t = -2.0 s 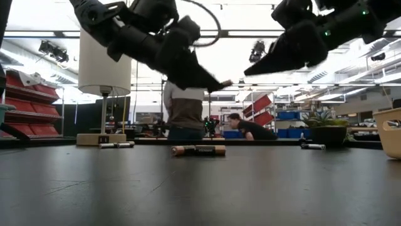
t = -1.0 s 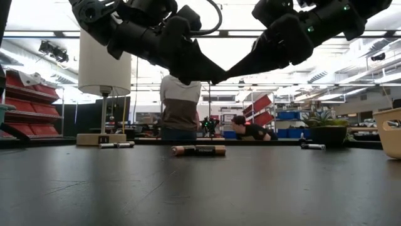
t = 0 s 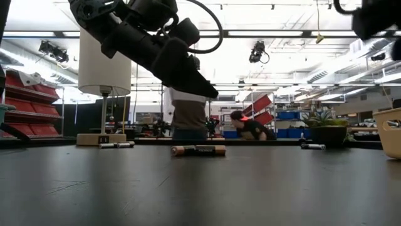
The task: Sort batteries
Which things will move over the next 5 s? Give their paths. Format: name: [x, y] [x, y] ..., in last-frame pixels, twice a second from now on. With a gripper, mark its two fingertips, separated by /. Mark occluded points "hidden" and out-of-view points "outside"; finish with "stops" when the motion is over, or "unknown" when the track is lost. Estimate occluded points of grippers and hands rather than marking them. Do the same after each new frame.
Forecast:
black and copper battery: [184, 151] [184, 151] [184, 151] [184, 151] [184, 151] [184, 151] [184, 151] [191, 131] [199, 107] [206, 82] [222, 69]
black and copper battery: [210, 150] [210, 150] [210, 150] [210, 150] [210, 150] [210, 150] [210, 150] [214, 151] [219, 152] [225, 152] [230, 153]
left gripper: [217, 96]/[217, 92] [219, 93]/[220, 89] [207, 100]/[210, 96] [188, 114]/[192, 110] [171, 125]/[177, 121] [170, 126]/[176, 120] [177, 145]/[192, 140] [187, 130]/[199, 126] [198, 107]/[203, 103] [208, 83]/[207, 80] [225, 69]/[223, 66]
right gripper: outside outside outside outside [254, 71]/[256, 72] [251, 73]/[253, 72] [251, 71]/[253, 70] [247, 68]/[248, 67] [242, 65]/[243, 65] [237, 62]/[238, 63] [235, 61]/[237, 60]

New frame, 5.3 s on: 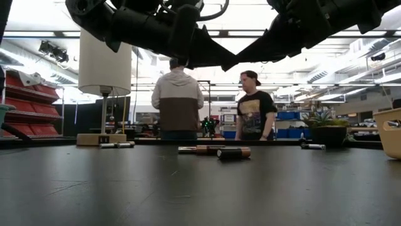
black and copper battery: [233, 62] [234, 65] [272, 61] hidden hidden hidden hidden hidden hidden hidden hidden
black and copper battery: [234, 153] [234, 153] [234, 153] [232, 153] [226, 153] [226, 153] [228, 153] [230, 153] [229, 153] [226, 153] [225, 153]
left gripper: [237, 62]/[235, 58] [235, 67]/[234, 63] [223, 92]/[224, 89] [221, 97]/[223, 93] [223, 95]/[224, 91] [222, 96]/[224, 92] [224, 94]/[225, 90] [227, 88]/[228, 84] stops
right gripper: [234, 60]/[236, 58] [234, 63]/[236, 61] [272, 57]/[275, 56] outside outside outside outside [322, 100]/[323, 99] [316, 133]/[313, 131] [314, 147]/[309, 145] [313, 148]/[309, 145]

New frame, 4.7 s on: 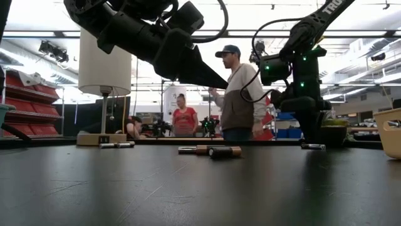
slim silver and black battery: [311, 146] [311, 146] [297, 139] [282, 131] [264, 110] [240, 68] [222, 45] [192, 44] [152, 49] [112, 55] hidden
left gripper: [227, 89]/[228, 85] [226, 90]/[227, 86] [223, 86]/[225, 82] [221, 83]/[222, 79] [220, 77]/[222, 72] [220, 67]/[223, 60] [223, 59]/[224, 50] [197, 59]/[196, 48] [151, 63]/[150, 52] [105, 67]/[103, 55] outside
right gripper: [315, 148]/[309, 145] [313, 148]/[309, 146] [297, 139]/[296, 137] [281, 131]/[282, 129] [262, 109]/[264, 107] [237, 67]/[239, 64] [219, 44]/[220, 41] [215, 42]/[216, 39] [218, 47]/[218, 42] [222, 52]/[220, 45] [222, 49]/[220, 42]

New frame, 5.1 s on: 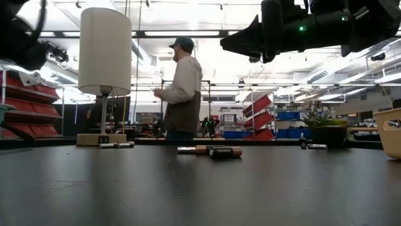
slim silver and black battery: [108, 146] [108, 146] [108, 146] [108, 146] [108, 146] [108, 146] [108, 146] [108, 146] [101, 145] [124, 119] [146, 98]
slim silver and black battery: [125, 145] [125, 145] [125, 145] [125, 145] [125, 145] [125, 145] [125, 145] [125, 145] [132, 145] [148, 146] [165, 146]
left gripper: outside outside outside [70, 94]/[74, 92] [83, 116]/[87, 114] [99, 140]/[103, 138] [104, 144]/[108, 142] [105, 147]/[108, 145] [98, 147]/[101, 145] [120, 122]/[121, 119] [143, 102]/[142, 97]
right gripper: [222, 48]/[220, 42] [222, 48]/[220, 42] [222, 48]/[220, 42] [222, 47]/[220, 41] [222, 48]/[220, 41] [222, 50]/[220, 43] [222, 51]/[220, 44] [222, 51]/[220, 44] [222, 53]/[220, 46] [209, 59]/[207, 52] [183, 74]/[180, 67]

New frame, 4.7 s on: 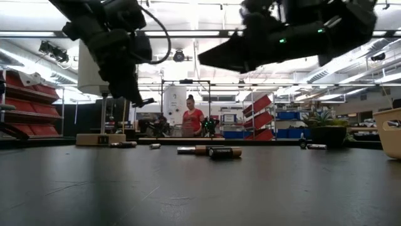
slim silver and black battery: [143, 103] [147, 95] [154, 78] [160, 70] [165, 69] [165, 72] [172, 86] [217, 96] [283, 78] [305, 66] hidden
slim silver and black battery: [155, 146] [171, 146] [188, 147] [204, 147] [221, 147] [237, 148] [252, 148] [267, 148] [282, 148] [299, 148] [316, 148]
left gripper: [140, 106]/[140, 102] [145, 99]/[144, 94] [152, 82]/[152, 77] [158, 73]/[159, 68] [161, 71]/[163, 65] [156, 71]/[159, 65] [143, 69]/[146, 66] [146, 79]/[149, 76] [155, 89]/[156, 85] [160, 87]/[161, 83] [160, 84]/[162, 80]
right gripper: [200, 63]/[198, 56] [172, 81]/[169, 74] [170, 74]/[167, 66] [167, 70]/[165, 63] [164, 70]/[164, 65] [164, 73]/[165, 69] [173, 86]/[173, 83] [219, 95]/[218, 92] [284, 76]/[281, 73] [306, 65]/[303, 62] outside

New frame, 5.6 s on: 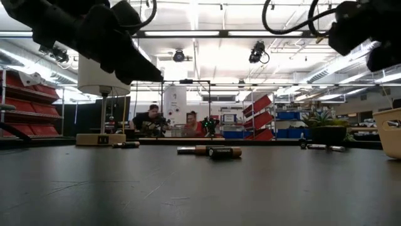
slim silver and black battery: hidden hidden [183, 60] [164, 61] [161, 64] [114, 82] hidden hidden hidden hidden hidden
slim silver and black battery: [336, 149] [354, 149] [371, 149] hidden hidden hidden hidden hidden hidden hidden hidden
left gripper: [162, 81]/[163, 77] [163, 80]/[164, 75] [164, 77]/[164, 69] [165, 70]/[164, 63] [164, 69]/[163, 62] [116, 88]/[114, 82] outside outside outside outside outside
right gripper: outside outside [185, 60]/[184, 55] [167, 61]/[166, 55] [163, 64]/[161, 58] [164, 63]/[162, 56] [179, 72]/[178, 63] [187, 77]/[185, 66] stops

